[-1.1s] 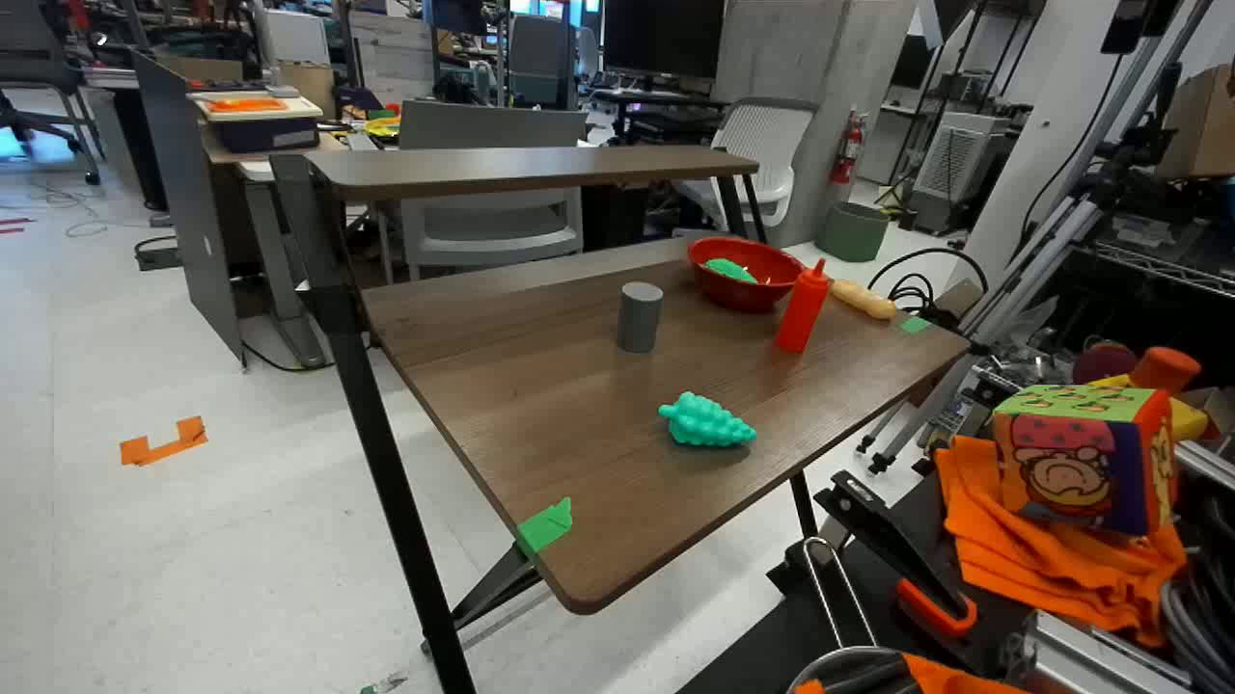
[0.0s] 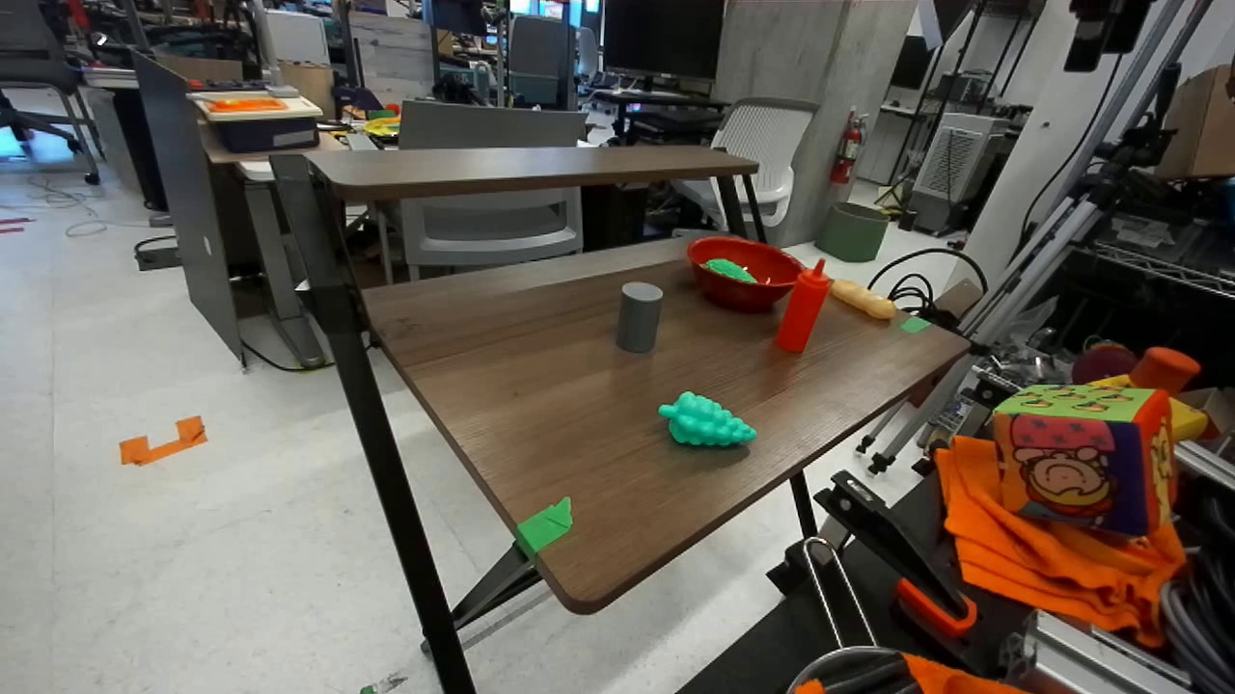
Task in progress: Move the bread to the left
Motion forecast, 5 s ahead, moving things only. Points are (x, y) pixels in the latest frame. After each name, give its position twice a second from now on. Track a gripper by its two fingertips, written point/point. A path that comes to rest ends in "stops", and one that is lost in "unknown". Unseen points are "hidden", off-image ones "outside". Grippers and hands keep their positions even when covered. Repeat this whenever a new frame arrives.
tan toy bread loaf: (863, 299) (863, 299) (863, 299) (863, 299) (863, 299) (861, 299) (854, 256) (844, 191) (838, 135) (861, 159) (896, 250)
gripper: (1114, 53)/(1079, 71) (986, 139)/(949, 156) (916, 206)/(879, 221) (898, 259)/(864, 274) (889, 283)/(855, 299) (871, 300)/(854, 309) (869, 294)/(855, 302) (848, 205)/(835, 212) (839, 131)/(832, 140) (857, 155)/(859, 167) (897, 251)/(904, 271)

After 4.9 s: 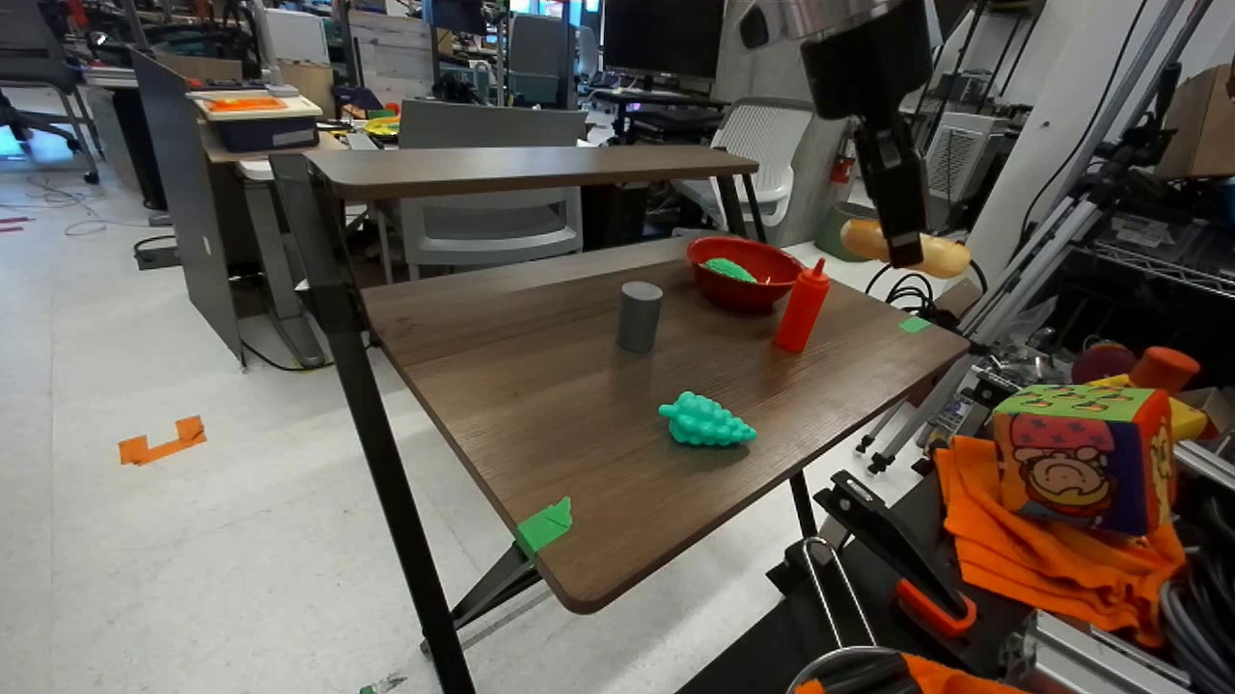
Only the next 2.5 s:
tan toy bread loaf: (905, 247) (840, 272) (795, 299) (780, 331) (789, 378) (806, 383)
gripper: (900, 243)/(907, 263) (839, 264)/(839, 285) (791, 295)/(790, 317) (778, 321)/(780, 343) (786, 367)/(792, 391) (799, 354)/(811, 395)

